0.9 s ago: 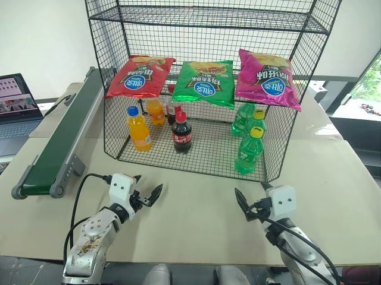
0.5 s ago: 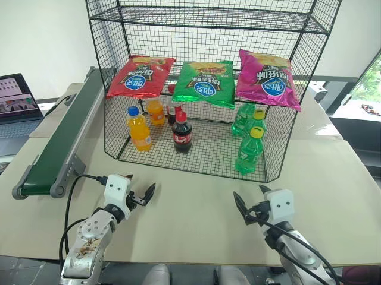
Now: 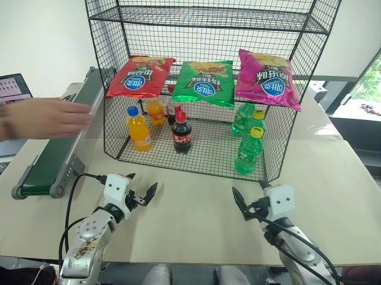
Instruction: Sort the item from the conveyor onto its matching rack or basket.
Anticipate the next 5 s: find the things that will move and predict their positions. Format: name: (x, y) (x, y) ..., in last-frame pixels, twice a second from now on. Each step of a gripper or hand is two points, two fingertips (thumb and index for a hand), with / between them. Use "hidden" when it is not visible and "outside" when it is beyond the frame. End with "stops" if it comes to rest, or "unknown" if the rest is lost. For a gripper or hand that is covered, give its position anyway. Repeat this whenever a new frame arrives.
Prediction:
orange soda bottle with blue cap: (139, 129) (108, 123) (95, 84) (85, 65) (74, 76) (65, 89) (52, 105) (36, 126) (20, 156) (56, 155) (106, 147)
left gripper: (135, 173)/(158, 182) (136, 170)/(158, 179) (136, 170)/(158, 180) (127, 167)/(150, 176) (73, 155)/(103, 158) (1, 156)/(35, 149) (0, 155)/(28, 149) (0, 152)/(25, 144) (0, 151)/(23, 144) (42, 146)/(64, 139) (94, 138)/(117, 134)
right gripper: (232, 186)/(258, 180) (232, 185)/(258, 178) (232, 185)/(258, 178) (228, 185)/(253, 176) (205, 183)/(222, 163) (173, 174)/(179, 143) (164, 170)/(167, 134) (160, 169)/(163, 130) (158, 168)/(162, 130) (163, 165)/(172, 133) (170, 162)/(185, 136)
human hand: (70, 101)/(91, 107) (96, 111)/(115, 121) (88, 72)/(103, 79) (79, 46)/(92, 43) outside outside outside outside outside outside outside

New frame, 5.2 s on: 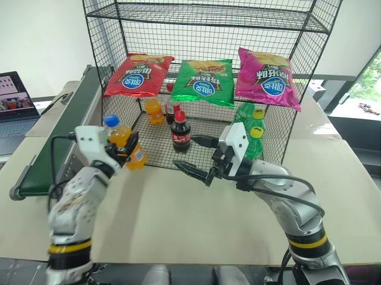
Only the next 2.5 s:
orange soda bottle with blue cap: (126, 143) (135, 135) (139, 131) stops
left gripper: (114, 135)/(138, 132) (124, 126)/(145, 124) (126, 122)/(148, 120) (119, 123)/(145, 121) (113, 141)/(138, 144) (128, 168)/(151, 174)
right gripper: (173, 161)/(190, 137) (176, 156)/(195, 134) (179, 155)/(199, 134) (180, 155)/(199, 135) (188, 159)/(208, 141) (216, 175)/(240, 166)

